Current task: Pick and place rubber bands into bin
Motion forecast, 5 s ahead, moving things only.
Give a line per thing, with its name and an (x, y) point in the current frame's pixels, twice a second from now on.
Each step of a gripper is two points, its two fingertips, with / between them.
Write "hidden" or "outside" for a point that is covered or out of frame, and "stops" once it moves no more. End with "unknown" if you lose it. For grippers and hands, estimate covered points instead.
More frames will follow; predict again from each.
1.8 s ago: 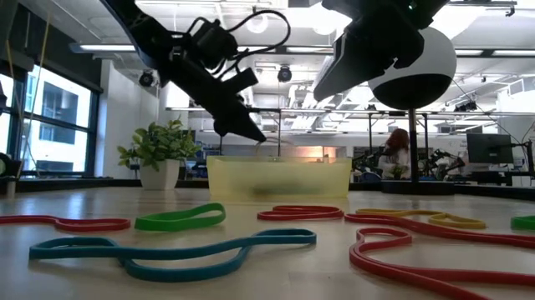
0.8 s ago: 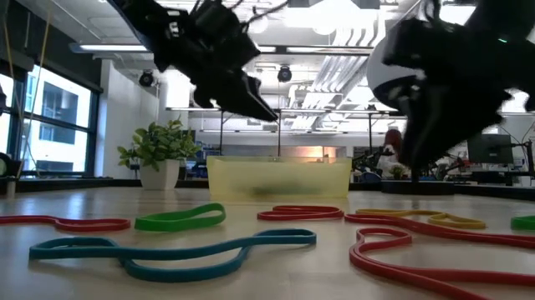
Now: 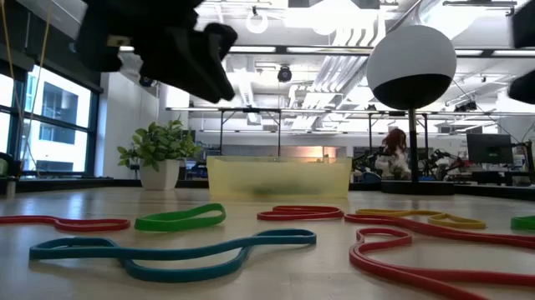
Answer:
large dark rubber band: hidden hidden hidden hidden hidden (505, 85) (398, 54) (353, 63) (320, 80) (277, 133) (279, 150)
robot's left gripper: (231, 81)/(219, 82) (228, 69)/(217, 70) (230, 68)/(220, 69) (231, 68)/(221, 70) (224, 75)/(213, 77) (219, 80)/(208, 82) (219, 80)/(208, 82) (193, 77)/(176, 79) (154, 62)/(131, 63) (125, 59)/(102, 61) (123, 64)/(102, 68)
robot's right gripper: outside outside outside outside outside (495, 71)/(495, 71) (389, 9)/(389, 9) (342, 43)/(342, 42) (306, 59)/(306, 59) (276, 117)/(276, 117) (277, 139)/(277, 139)

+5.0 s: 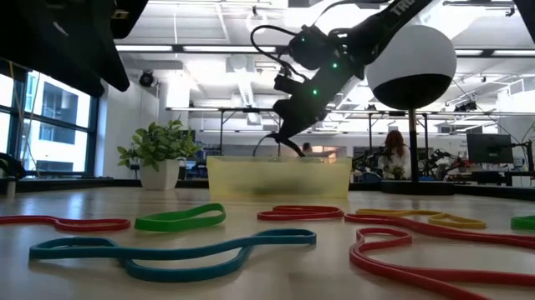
large dark rubber band: (279, 150) (283, 183) stops
robot's left gripper: (123, 64)/(102, 68) (126, 64)/(106, 67) (90, 81)/(67, 85) (20, 85)/outside outside outside outside outside outside outside outside
robot's right gripper: (277, 139)/(277, 139) (279, 147)/(283, 147) (268, 145)/(271, 144) (251, 127)/(251, 128) (242, 114)/(239, 115) (250, 63)/(237, 70) (295, 25)/(283, 27) outside outside outside outside

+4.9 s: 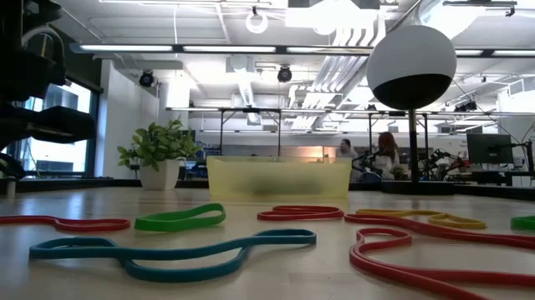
yellow rubber band: hidden (8, 169) (92, 152) (198, 131) (254, 125) (251, 148) (264, 191) stops
robot's left gripper: outside outside (138, 105)/(138, 105) (225, 101)/(225, 101) (258, 104)/(258, 104) (254, 120)/(254, 120) (261, 111)/(257, 114) (235, 94)/(224, 95) (174, 77)/(154, 77) (153, 58)/(129, 57) (152, 59)/(129, 58)
robot's right gripper: outside outside outside outside outside (423, 2)/(416, 3) (409, 40)/(404, 39) (421, 150)/(413, 144) (506, 157)/(481, 161) outside/(527, 202) outside/(533, 218)

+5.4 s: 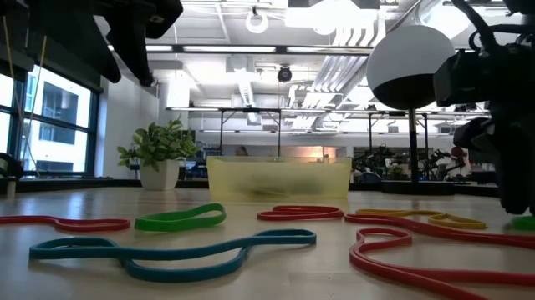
green rubber band: (525, 223) (515, 221) (501, 204) (484, 177) (438, 144) (363, 116) (324, 123) (310, 162) (308, 183) stops
robot's left gripper: (143, 59)/(118, 58) (141, 59)/(117, 59) (142, 59)/(119, 59) (138, 62)/(114, 62) (138, 63)/(114, 63) (144, 62)/(122, 62) (153, 61)/(134, 63) (154, 60)/(135, 63) (153, 60)/(134, 62) (101, 22)/(71, 21) (87, 11)/(53, 8)
robot's right gripper: outside/(516, 219) outside/(531, 241) outside (494, 174)/(494, 174) (433, 125)/(433, 125) (348, 92)/(348, 92) (318, 102)/(318, 102) (312, 145)/(312, 145) (306, 138)/(311, 137) (336, 70)/(332, 75) (455, 30)/(431, 52)

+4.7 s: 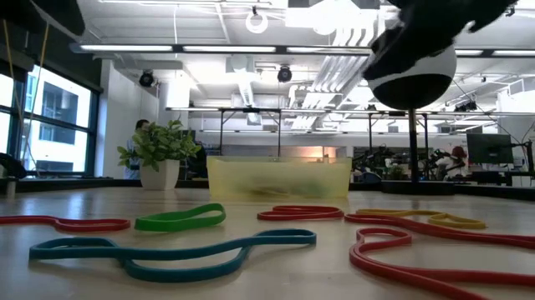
green rubber band: hidden hidden hidden hidden hidden hidden hidden (467, 104) (393, 107) (314, 115) (302, 127)
robot's left gripper: (81, 7)/(47, 3) (92, 17)/(59, 17) (111, 8)/(85, 9) (115, 4)/(89, 5) (115, 4)/(90, 4) (115, 4)/(90, 4) (115, 4)/(90, 4) (116, 5)/(91, 6) (115, 32)/(92, 36) (122, 29)/(102, 35) (122, 29)/(102, 35)
robot's right gripper: (370, 69)/(360, 77) outside/(517, 19) outside outside outside outside outside (516, 112)/(515, 112) (367, 80)/(367, 80) (302, 111)/(302, 111) (301, 126)/(301, 126)

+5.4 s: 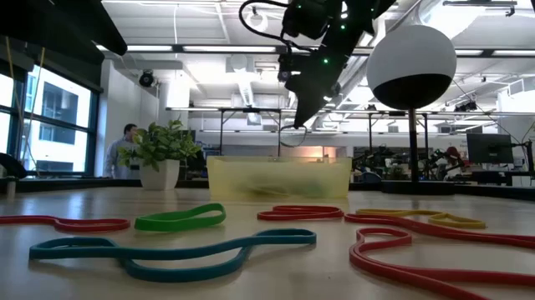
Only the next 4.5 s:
green rubber band: (293, 136) (294, 187) stops
robot's left gripper: (123, 29)/(102, 35) (118, 30)/(96, 36) outside outside outside outside outside outside outside (18, 64)/(18, 64)
robot's right gripper: (296, 127)/(297, 126) (287, 126)/(293, 126) (277, 108)/(275, 109) (306, 100)/(297, 100) (347, 97)/(332, 92) (361, 90)/(344, 84) (358, 88)/(342, 83) (355, 86)/(340, 81) (353, 85)/(339, 80) (343, 82)/(332, 75)

